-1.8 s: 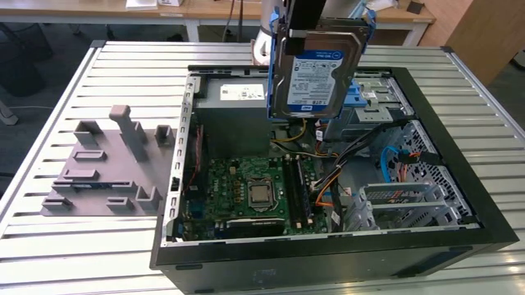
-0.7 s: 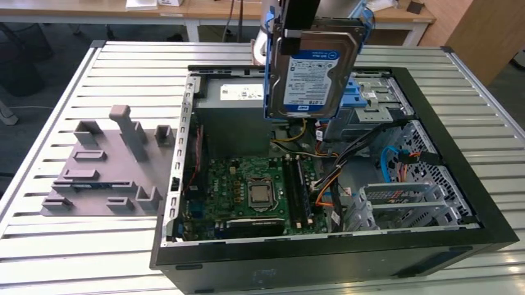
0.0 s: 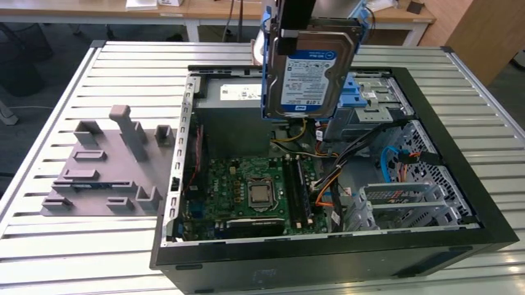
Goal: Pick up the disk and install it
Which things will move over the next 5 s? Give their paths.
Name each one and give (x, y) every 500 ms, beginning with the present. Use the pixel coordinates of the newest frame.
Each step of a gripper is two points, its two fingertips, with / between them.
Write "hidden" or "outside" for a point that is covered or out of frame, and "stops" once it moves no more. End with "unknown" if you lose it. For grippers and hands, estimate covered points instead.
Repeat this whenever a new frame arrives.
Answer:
hard disk in blue caddy: (309, 70) (308, 70) (307, 71) (308, 71) (309, 71) (310, 71) (310, 71) (311, 73) (313, 75) (318, 77) (321, 78)
gripper: (282, 41)/(284, 54) (280, 41)/(282, 54) (279, 41)/(280, 54) (280, 41)/(281, 54) (282, 41)/(284, 54) (282, 42)/(284, 55) (283, 43)/(284, 55) (283, 45)/(284, 57) (286, 46)/(287, 59) (293, 47)/(295, 60) (294, 48)/(297, 62)

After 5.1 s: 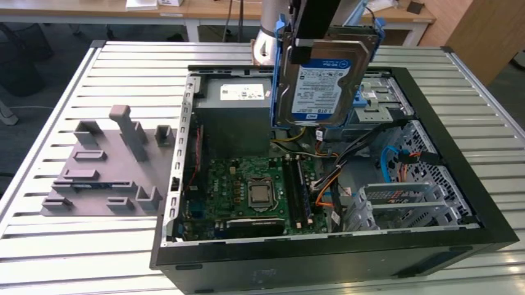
hard disk in blue caddy: (322, 79) (323, 81) (325, 83) (329, 84) (333, 86) (337, 87) (340, 88) (344, 90) (347, 95) (349, 98) (351, 101)
gripper: (294, 49)/(297, 62) (295, 52)/(297, 65) (296, 54)/(299, 67) (300, 55)/(303, 69) (305, 56)/(307, 69) (309, 56)/(312, 70) (313, 58)/(316, 72) (316, 61)/(319, 75) (318, 64)/(322, 79) (320, 67)/(324, 83) (322, 70)/(326, 86)

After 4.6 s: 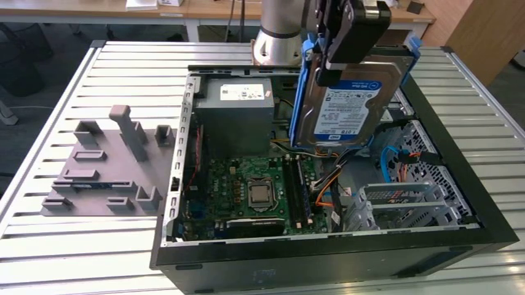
hard disk in blue caddy: (349, 98) (352, 102) (354, 105) (356, 108) (358, 112) (361, 116) (365, 120) (370, 123) (373, 126) (376, 129) (378, 134)
gripper: (320, 68)/(324, 83) (322, 72)/(326, 87) (324, 75)/(329, 91) (326, 78)/(331, 94) (328, 81)/(332, 98) (329, 84)/(334, 101) (332, 88)/(337, 105) (339, 90)/(345, 108) (341, 93)/(346, 111) (342, 97)/(348, 115) (344, 102)/(349, 121)

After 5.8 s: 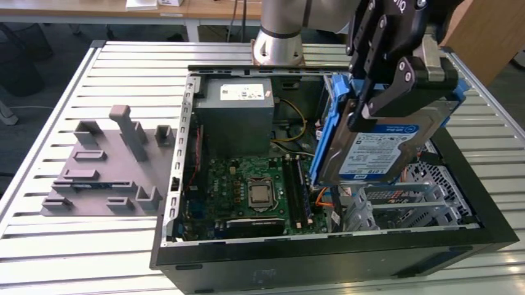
hard disk in blue caddy: (383, 140) (388, 144) (393, 147) (395, 149) (396, 150) (402, 151) (406, 152) (410, 152) (413, 153) (416, 153) (419, 153)
gripper: (350, 108)/(356, 127) (356, 110)/(363, 130) (361, 114)/(368, 134) (364, 116)/(371, 136) (364, 117)/(372, 138) (369, 119)/(377, 139) (375, 120)/(384, 140) (380, 120)/(389, 140) (383, 120)/(391, 140) (386, 121)/(396, 141) (391, 123)/(401, 143)

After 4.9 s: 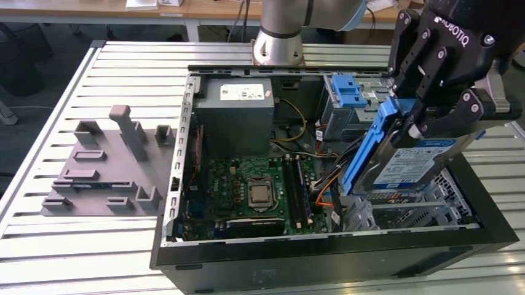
hard disk in blue caddy: (418, 153) (422, 154) (425, 155) (428, 155) (432, 155) (435, 155) (437, 156) (440, 156) stops
gripper: (390, 123)/(400, 143) (395, 124)/(405, 143) (398, 124)/(408, 144) (402, 125)/(412, 145) (407, 125)/(417, 145) (411, 126)/(421, 145) (414, 126)/(425, 146) (417, 127)/(428, 146) (420, 127)/(430, 147) stops

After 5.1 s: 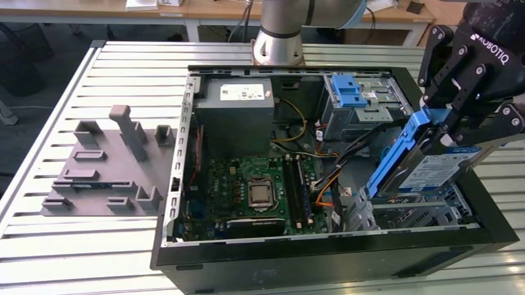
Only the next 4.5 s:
hard disk in blue caddy: (442, 160) (442, 160) (441, 160) (440, 162) (440, 163) (439, 164) (438, 165) (437, 166) stops
gripper: (419, 130)/(429, 149) (418, 129)/(428, 149) (418, 132)/(428, 151) (418, 133)/(428, 152) (417, 134)/(428, 153) (416, 135)/(427, 155) (415, 137)/(425, 156) (414, 138)/(425, 157) stops

